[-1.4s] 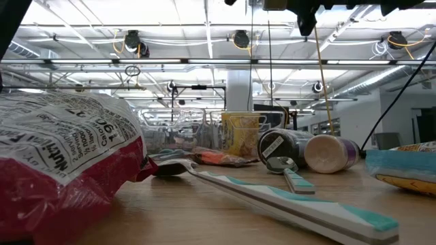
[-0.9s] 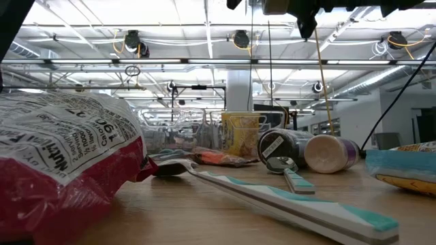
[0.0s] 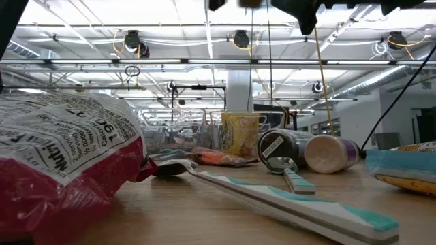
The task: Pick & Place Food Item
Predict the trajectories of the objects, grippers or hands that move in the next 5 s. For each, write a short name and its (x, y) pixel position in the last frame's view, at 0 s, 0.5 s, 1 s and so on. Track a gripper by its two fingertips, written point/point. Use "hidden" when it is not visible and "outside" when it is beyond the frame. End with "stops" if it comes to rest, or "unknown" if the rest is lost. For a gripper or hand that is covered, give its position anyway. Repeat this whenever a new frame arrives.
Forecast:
small green bottle: (250, 0) (200, 12) (150, 25) (99, 37) (96, 74) (84, 101) hidden hidden hidden hidden hidden
robot's left gripper: outside (165, 2)/outside outside (103, 30)/(116, 24) (94, 67)/(110, 63) (79, 88)/(97, 86) (83, 107)/(100, 107) (89, 116)/(105, 117) (89, 119)/(104, 119) (90, 124)/(105, 124) (86, 125)/(107, 125)
robot's right gripper: outside/(271, 2) outside outside/(279, 4) outside/(278, 8) outside/(279, 13) outside/(279, 16) outside/(276, 23) (274, 6)/(276, 29) (274, 9)/(276, 31) stops

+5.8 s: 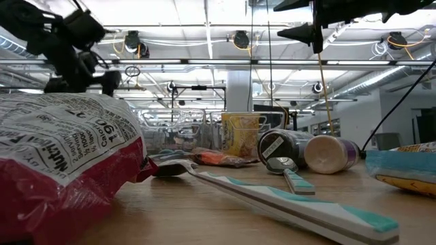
robot's left gripper: (90, 108)/(116, 105) (137, 68)/(145, 40) outside outside outside (185, 43)/(188, 7) (92, 67)/(74, 39) (51, 67)/(27, 59) (16, 66)/outside (17, 103)/outside (21, 128)/outside
robot's right gripper: (273, 11)/(277, 33) (274, 6)/(276, 29) outside/(274, 20) outside/(275, 16) outside/(286, 24) (274, 22)/(270, 53) (251, 12)/(250, 44) outside/(237, 24) outside/(238, 25) outside/(237, 29) outside/(237, 30)

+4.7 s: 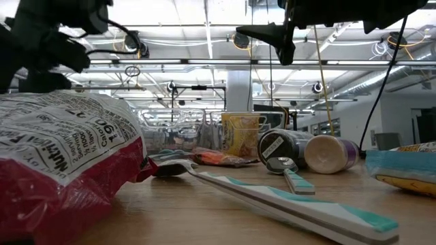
robot's left gripper: (18, 115)/outside (22, 134)/(1, 126) (31, 140)/(13, 133) (26, 140)/(10, 133) (26, 140)/(9, 136) (22, 139)/(15, 139) (38, 116)/(39, 115) (7, 101)/(15, 101) outside/(1, 115) (5, 127)/(22, 129) (2, 127)/(20, 131)
robot's right gripper: outside/(237, 29) outside/(238, 31) outside/(238, 33) (237, 2)/(238, 34) (237, 2)/(238, 34) (237, 2)/(238, 34) (237, 3)/(238, 35) (237, 8)/(238, 39) (236, 12)/(239, 42) (238, 10)/(236, 41) (245, 19)/(240, 50)

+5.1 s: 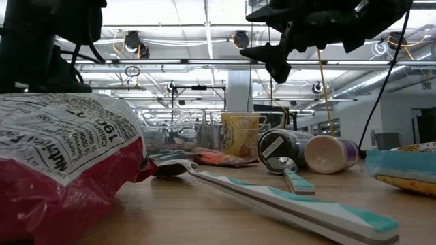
orange Maruchan ramen packet: hidden hidden hidden hidden (109, 61) (208, 0) hidden hidden hidden hidden (238, 2)
robot's left gripper: outside/(15, 132) outside/(8, 145) outside (31, 137)/(31, 137) (124, 50)/(124, 50) outside outside outside outside outside outside
robot's right gripper: (247, 21)/(241, 52) (247, 26)/(242, 56) (249, 29)/(244, 59) (245, 33)/(241, 60) outside/(235, 15) outside outside outside outside outside outside

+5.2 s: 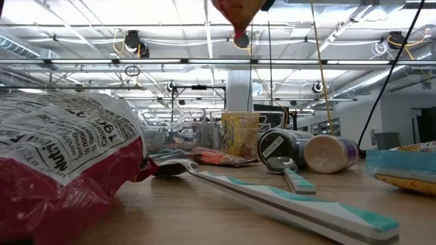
orange Maruchan ramen packet: (238, 2) (256, 19) (267, 38) (260, 64) (250, 93) (243, 119) (242, 128) (242, 133) (240, 134) (240, 135) (238, 137)
robot's right gripper: outside outside (270, 14)/(270, 14) (248, 28)/(248, 28) (236, 69)/(236, 69) (238, 95)/(238, 95) (237, 104)/(237, 104) (241, 115)/(241, 115) (236, 114)/(236, 114) (235, 114)/(235, 114) (233, 111)/(234, 111)

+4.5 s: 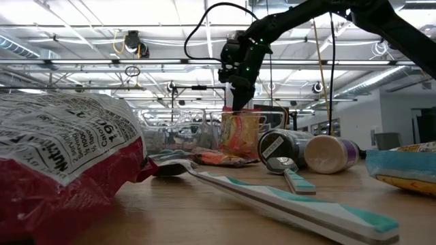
robot's left gripper: outside outside outside outside outside outside outside outside outside (140, 2)/outside (112, 85)/(121, 48)
robot's right gripper: (235, 114)/(235, 114) (233, 111)/(234, 111) (227, 72)/(229, 74) (222, 16)/(223, 24) outside/(216, 3) outside outside outside/(328, 0) (392, 5)/(361, 50) outside/(371, 46) (389, 5)/(361, 50)

